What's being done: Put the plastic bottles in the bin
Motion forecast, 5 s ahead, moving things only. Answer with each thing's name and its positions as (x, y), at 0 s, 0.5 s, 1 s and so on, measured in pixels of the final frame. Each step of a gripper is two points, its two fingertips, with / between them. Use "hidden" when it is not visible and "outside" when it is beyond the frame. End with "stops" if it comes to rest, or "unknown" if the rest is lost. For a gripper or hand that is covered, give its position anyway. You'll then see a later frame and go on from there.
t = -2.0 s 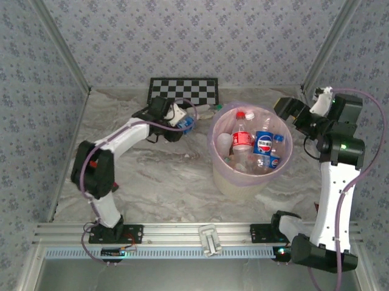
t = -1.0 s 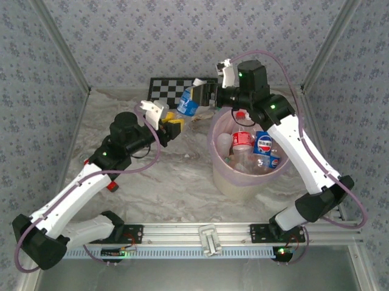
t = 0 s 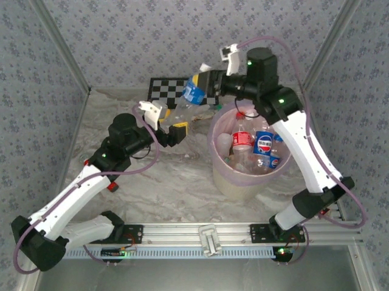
blue-label water bottle: (189, 100) (239, 99) (234, 133) (229, 141) (225, 146) (225, 146) (225, 147) (225, 144) (219, 141) stops
bin with pink liner: (249, 150) (249, 150) (249, 150) (245, 153) (242, 155) stops
red-capped cola bottle: (241, 142) (241, 142) (244, 143) (242, 148) (241, 152) (241, 152) (242, 151) (241, 152) (238, 150) stops
Pepsi bottle: (263, 145) (263, 145) (263, 145) (264, 148) (264, 151) (265, 151) (268, 151) (272, 154) (263, 158) stops
white-capped clear bottle: (250, 133) (250, 133) (252, 135) (252, 139) (253, 143) (253, 143) (254, 142) stops
robot's left gripper: (171, 112)/(187, 123) (191, 110)/(204, 118) (209, 119)/(218, 125) (214, 121)/(219, 124) (215, 121)/(219, 124) (211, 120)/(216, 123) (201, 110)/(212, 117) (171, 101)/(187, 104) (187, 101)/(202, 109) (191, 108)/(204, 117) (192, 112)/(200, 118)
robot's right gripper: (196, 78)/(205, 77) (253, 77)/(264, 77) (236, 113)/(247, 112) (222, 129)/(232, 130) (221, 121)/(238, 123) (225, 120)/(235, 120) (227, 114)/(239, 115) (257, 104)/(273, 109) (261, 114)/(278, 122) (264, 108)/(281, 115) (267, 103)/(282, 109)

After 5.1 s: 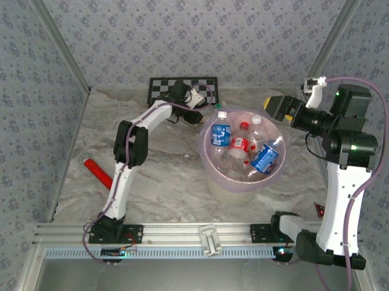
clear bottle with green neck: (202, 112) (184, 99) (171, 85) (186, 95) (204, 104) (230, 111) (242, 128) (239, 148) (243, 147) (239, 148) (238, 150)
Pepsi bottle: (264, 159) (264, 159) (264, 159) (264, 159) (264, 159) (264, 159) (265, 158) (264, 156) (260, 150) stops
robot's left gripper: (192, 114)/(199, 119) (170, 108)/(178, 112) (160, 100)/(169, 103) (185, 114)/(192, 119) (185, 111)/(195, 119) (182, 107)/(199, 121) (190, 109)/(205, 121) (194, 110)/(208, 121) (196, 110)/(210, 121) stops
robot's right gripper: (266, 102)/(281, 109) (260, 93)/(273, 99) (211, 82)/(222, 83) (201, 75)/(213, 76) (210, 72)/(217, 73) (266, 56)/(273, 58) (253, 98)/(260, 100) (242, 120)/(254, 123) (243, 114)/(255, 115) (237, 120)/(248, 121) (277, 132)/(299, 139)

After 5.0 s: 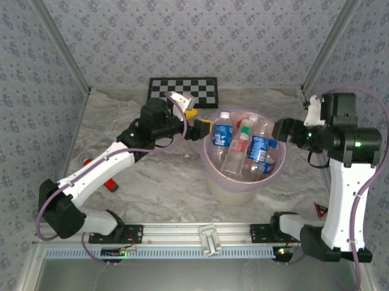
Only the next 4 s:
blue-label water bottle: (222, 141) (217, 141) (189, 137) (164, 133) stops
clear bottle with green neck: (238, 150) (237, 149) (210, 142) (185, 132) stops
bin with pink liner: (242, 155) (236, 154) (208, 147) (184, 139) stops
red-capped cola bottle: (238, 151) (234, 150) (209, 143) (185, 133) stops
Pepsi bottle: (258, 150) (254, 148) (225, 136) (195, 118) stops
blue-capped Pepsi bottle: (269, 160) (264, 158) (235, 145) (208, 127) stops
white-capped clear bottle: (252, 139) (247, 137) (217, 129) (187, 118) stops
robot's left gripper: (197, 112)/(211, 122) (186, 108)/(201, 116) (112, 115)/(132, 112) (97, 144)/(117, 135) (104, 151)/(122, 142) (109, 145)/(129, 140) (110, 141)/(130, 138) stops
robot's right gripper: (277, 131)/(299, 138) (266, 146)/(278, 153) (230, 135)/(241, 140) (205, 106)/(220, 111) (257, 116)/(278, 123) (268, 129)/(290, 133) (269, 124)/(291, 127) (266, 134)/(288, 136) (264, 139)/(285, 142)

